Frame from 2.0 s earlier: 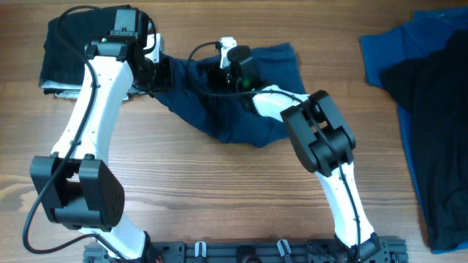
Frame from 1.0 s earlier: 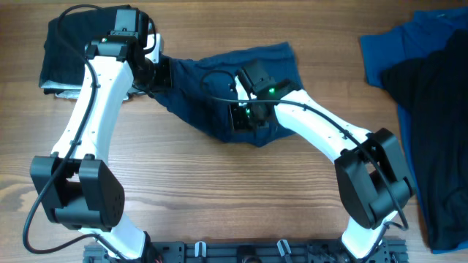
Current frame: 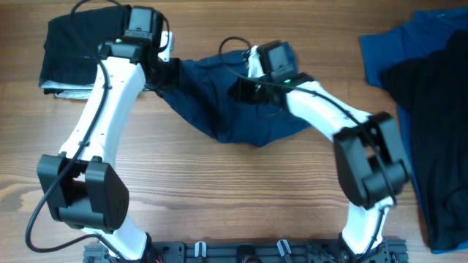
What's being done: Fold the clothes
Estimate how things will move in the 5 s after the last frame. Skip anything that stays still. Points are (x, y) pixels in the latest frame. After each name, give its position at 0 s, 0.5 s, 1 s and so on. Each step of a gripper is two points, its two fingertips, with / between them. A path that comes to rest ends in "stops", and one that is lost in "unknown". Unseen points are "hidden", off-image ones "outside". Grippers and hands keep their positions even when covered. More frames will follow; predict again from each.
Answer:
navy blue shorts: (242, 94) (246, 96) (250, 98) (257, 98) (264, 98) (271, 97) (275, 97) (277, 100) (282, 100) stops
robot's left gripper: (172, 83)/(172, 83) (181, 73)/(181, 73) (187, 71)/(187, 71) (218, 75)/(218, 75) (244, 78)/(244, 78) (252, 81)/(252, 81) (261, 82)/(261, 82) (284, 88)/(284, 88) (311, 94)/(311, 94) (308, 93)/(318, 101) (282, 72)/(301, 83)
robot's right gripper: (227, 94)/(227, 94) (214, 111)/(214, 111) (277, 96)/(277, 96) (318, 106)/(318, 106) (333, 113)/(334, 113) (317, 104)/(318, 104) (321, 120)/(321, 120) (321, 120)/(321, 120) (321, 120)/(321, 120) (321, 120)/(321, 120) (382, 61)/(404, 69)

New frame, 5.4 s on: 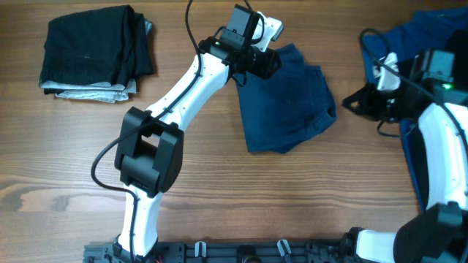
navy blue shorts: (284, 99) (284, 99) (284, 99) (284, 99) (284, 99) (285, 102) (291, 121) (292, 125) stops
robot's left gripper: (269, 59)/(280, 64) (262, 74)/(270, 78) (245, 44)/(259, 49) (227, 75)/(235, 77) (242, 58)/(242, 58) (244, 76)/(244, 76) (252, 150)/(257, 150) (251, 87)/(267, 89) (255, 94)/(271, 96) (258, 91)/(273, 93) (268, 94)/(287, 98)
robot's right gripper: (343, 102)/(344, 102) (319, 131)/(319, 131) (340, 87)/(354, 93) (351, 82)/(384, 97) stops

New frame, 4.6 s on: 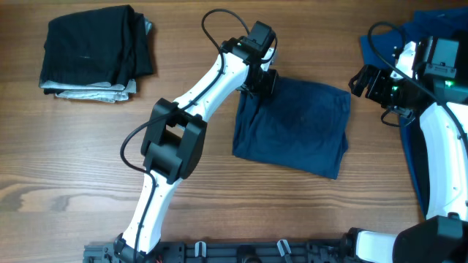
navy blue shorts: (292, 125) (292, 125) (292, 125) (291, 124) (282, 119) (273, 110) (267, 107) stops
robot's left gripper: (259, 90)/(275, 93) (268, 94)/(287, 98) (265, 96)/(282, 101) (272, 100)/(272, 100) (261, 90)/(261, 90) (254, 79)/(254, 79) (248, 77)/(248, 77) (260, 86)/(260, 86) (256, 86)/(260, 87) (246, 72)/(270, 77) (259, 73)/(259, 73)
robot's right gripper: (351, 82)/(384, 97) (351, 82)/(384, 97) (351, 82)/(384, 97) (351, 82)/(384, 97) (351, 82)/(384, 97) (351, 82)/(383, 97) (350, 92)/(367, 99) (326, 81)/(326, 81) (309, 94)/(309, 94) stops

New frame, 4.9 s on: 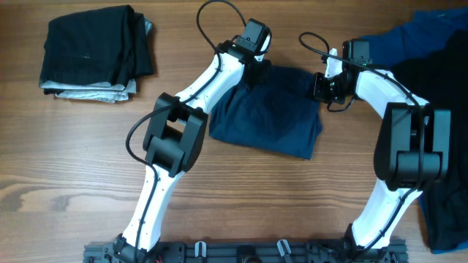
navy blue shorts: (268, 110) (263, 104) (251, 99) (248, 98) (242, 95) (238, 93) (238, 94) stops
robot's left gripper: (259, 74)/(259, 74) (251, 61)/(251, 61) (235, 60)/(235, 60) (227, 59)/(227, 59) (211, 63)/(211, 63) (211, 63)/(211, 63) (218, 64)/(218, 64) (171, 61)/(186, 60) (214, 80)/(214, 80) (196, 109)/(196, 109) (182, 63)/(182, 63)
robot's right gripper: (308, 93)/(308, 93) (314, 74)/(330, 78) (319, 88)/(320, 88) (288, 83)/(288, 83) (285, 89)/(285, 89) (278, 53)/(278, 53) (271, 69)/(271, 69) (271, 69)/(271, 69) (271, 70)/(271, 70) (271, 70)/(271, 70) (277, 82)/(277, 82)

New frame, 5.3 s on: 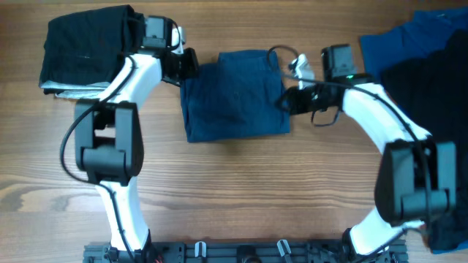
navy blue shorts: (236, 96) (236, 96) (237, 96) (240, 116) (245, 134) (247, 138) (248, 139) stops
robot's left gripper: (198, 69)/(198, 69) (201, 68)/(201, 68) (217, 57)/(227, 57) (199, 103)/(207, 102) (190, 137)/(222, 135) (191, 114)/(223, 115) (203, 120)/(232, 124) (204, 122)/(230, 124) (197, 126)/(230, 125) (198, 137)/(230, 134) (220, 135)/(221, 135)
robot's right gripper: (274, 107)/(274, 107) (272, 117)/(273, 117) (333, 67)/(368, 77) stops

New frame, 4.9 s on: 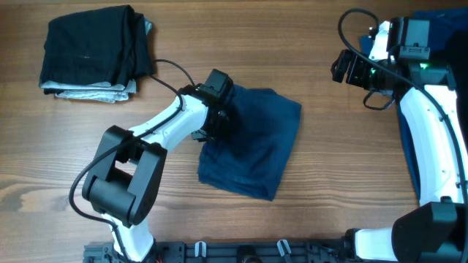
navy blue shorts: (250, 141) (243, 126) (231, 106) (231, 109) (222, 88) (197, 55) (136, 34) (99, 33) (102, 40) (101, 43) (99, 44)
robot's left gripper: (213, 136)/(224, 135) (219, 129)/(220, 129) (198, 93)/(200, 93) (182, 105)/(211, 105) (205, 105)/(206, 105) (184, 43)/(186, 43) (126, 9)/(127, 9) (73, 34)/(74, 33) (67, 52)/(74, 43) (75, 67)/(82, 53) (66, 78)/(67, 57)

